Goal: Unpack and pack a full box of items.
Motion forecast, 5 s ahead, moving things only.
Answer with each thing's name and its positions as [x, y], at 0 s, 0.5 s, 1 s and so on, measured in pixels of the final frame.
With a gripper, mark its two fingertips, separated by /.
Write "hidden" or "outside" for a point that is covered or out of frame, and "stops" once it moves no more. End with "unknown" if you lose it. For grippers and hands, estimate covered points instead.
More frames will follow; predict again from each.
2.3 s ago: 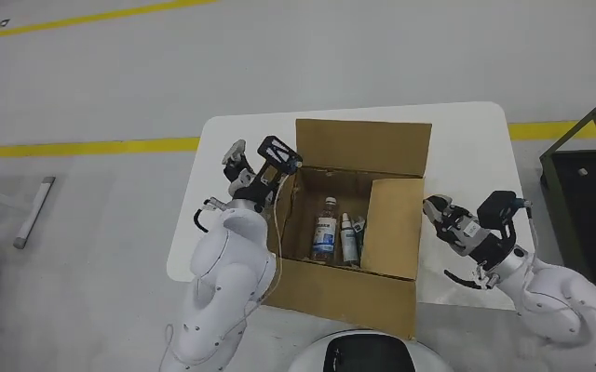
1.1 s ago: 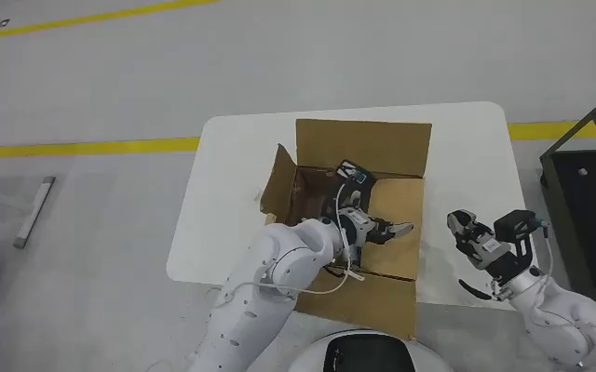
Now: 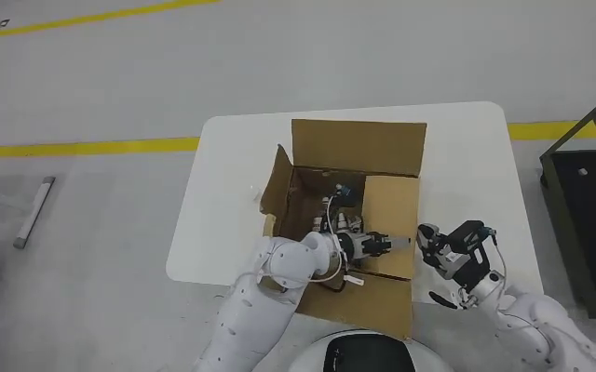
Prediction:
robot's left gripper: [366, 234]/[412, 242] [400, 221]/[440, 231] [442, 221]/[494, 254] [448, 228]/[499, 263] [441, 220]/[492, 254] [332, 192]/[382, 213] [270, 190]/[322, 205] [253, 199]/[306, 215] [254, 195]/[307, 211] [315, 188]/[370, 218] [332, 207]/[384, 239]
robot's right gripper: [411, 229]/[412, 229] [438, 207]/[472, 197] [489, 190]/[518, 195] [485, 190]/[496, 192] [472, 195]/[473, 195] [470, 195]/[470, 195] [470, 196]/[470, 196] [465, 200]/[465, 200] [468, 200]/[468, 200] [465, 199]/[468, 200] [486, 190]/[516, 189]

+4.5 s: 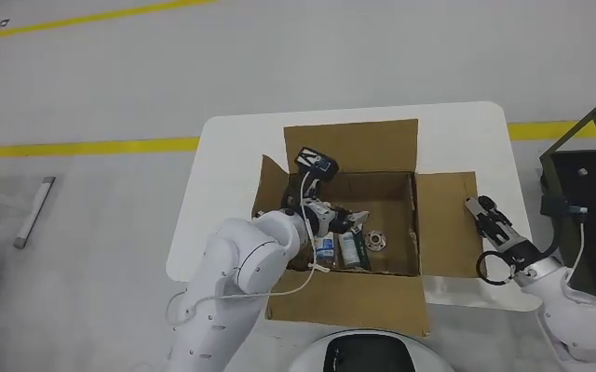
robot's left gripper: [315, 188]/[370, 218] [332, 207]/[384, 239] [330, 209]/[381, 241] [310, 220]/[363, 241] [304, 221]/[358, 235] [304, 221]/[358, 235] [296, 227]/[345, 238] [297, 232]/[343, 242] [305, 239]/[330, 244] [313, 225]/[340, 230] [280, 201]/[309, 203]
robot's right gripper: [465, 199]/[468, 200] [486, 190]/[516, 189] [477, 197]/[511, 190] [468, 196]/[484, 194] [473, 195]/[473, 195] [474, 195]/[474, 195] [474, 196]/[475, 196] [476, 197]/[477, 197] [476, 197]/[476, 197] [484, 184]/[485, 184] [499, 180]/[500, 180]

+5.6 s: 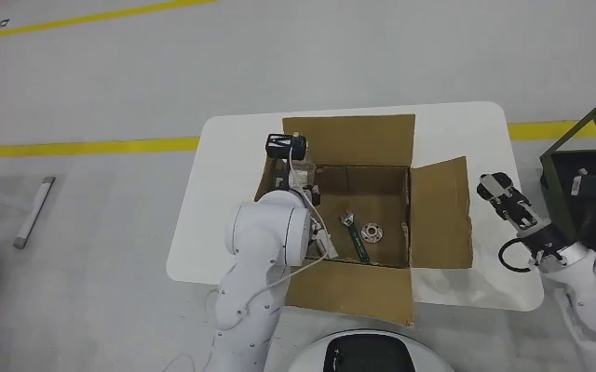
cardboard box: [345, 215] [345, 215] [343, 212] [358, 203] [362, 200] stops
clear bottle with blue label: [301, 187] [278, 181] [259, 186] [260, 183] [255, 182] [246, 178] hidden hidden hidden hidden hidden
white spray bottle: [324, 239] [324, 239] [322, 239] [334, 229] [339, 226] stops
green-handled adjustable wrench: [355, 236] [355, 236] [353, 234] [365, 226] [369, 223] stops
round metal flange: [372, 232] [372, 232] [370, 231] [382, 222] [386, 220] stops
robot's left gripper: [284, 186]/[316, 190] [261, 180]/[294, 183] [242, 189]/[274, 189] [244, 188]/[275, 188] [252, 190]/[283, 187] [218, 184]/[252, 180] [204, 230]/[235, 229] [211, 240]/[240, 243] [225, 252]/[251, 255] [221, 248]/[246, 252] [230, 251]/[255, 255]
robot's right gripper: [480, 177]/[483, 178] [441, 203]/[450, 202] [446, 192]/[446, 192] [465, 184]/[465, 184] [470, 180]/[471, 181] [495, 170]/[507, 172] [504, 167]/[525, 161] [499, 173]/[523, 164] [510, 180]/[531, 173] [516, 185]/[535, 180] [509, 181]/[530, 176]

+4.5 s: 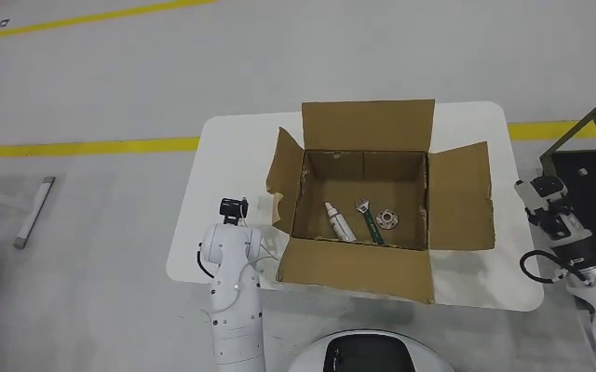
robot's left gripper: [221, 248]/[246, 252] [230, 251]/[255, 255] [224, 249]/[265, 257] stops
robot's right gripper: [516, 185]/[535, 180] [509, 181]/[530, 176] [504, 179]/[527, 172] [477, 176]/[510, 145] [372, 196]/[380, 189] [376, 191]/[376, 191] [352, 193]/[353, 193] [350, 194]/[351, 194] [338, 206]/[339, 205] [329, 217]/[346, 208] [319, 227]/[355, 206]

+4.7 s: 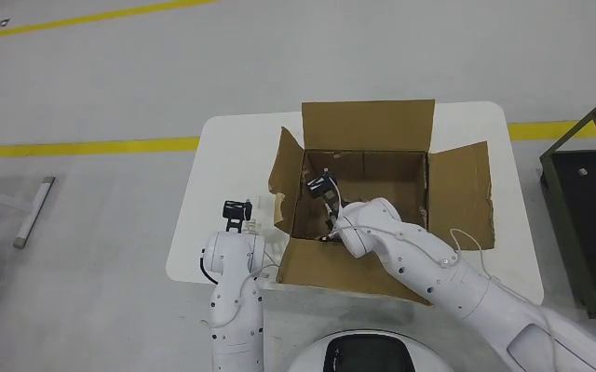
white spray bottle: hidden hidden hidden hidden hidden hidden [484, 169] [519, 218] [514, 253] [494, 265] [486, 266]
robot's right gripper: [327, 220]/[348, 208] [317, 229]/[356, 207] [323, 228]/[346, 214] [324, 229]/[345, 217] [327, 220]/[338, 215] [356, 183]/[368, 182] [471, 157]/[481, 159] [536, 209]/[555, 211] [489, 246]/[506, 246] [483, 257]/[499, 257] [475, 262]/[491, 262]

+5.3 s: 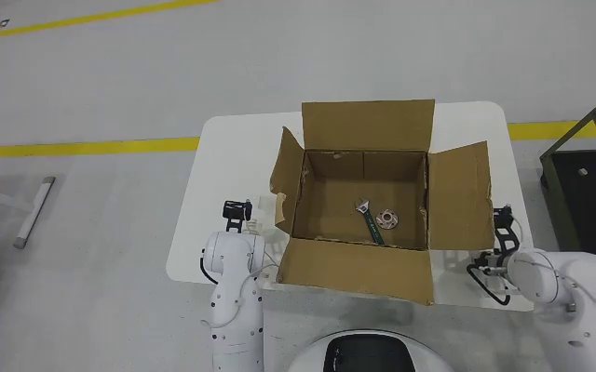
robot's right gripper: [472, 261]/[494, 261] [482, 249]/[512, 251] [540, 183]/[541, 183] [405, 177]/[406, 177] [370, 197]/[371, 197] [370, 198]/[371, 198] [363, 209]/[365, 209] [361, 217]/[377, 210] [361, 220]/[381, 212] [357, 220]/[376, 214] [360, 223]/[377, 217]

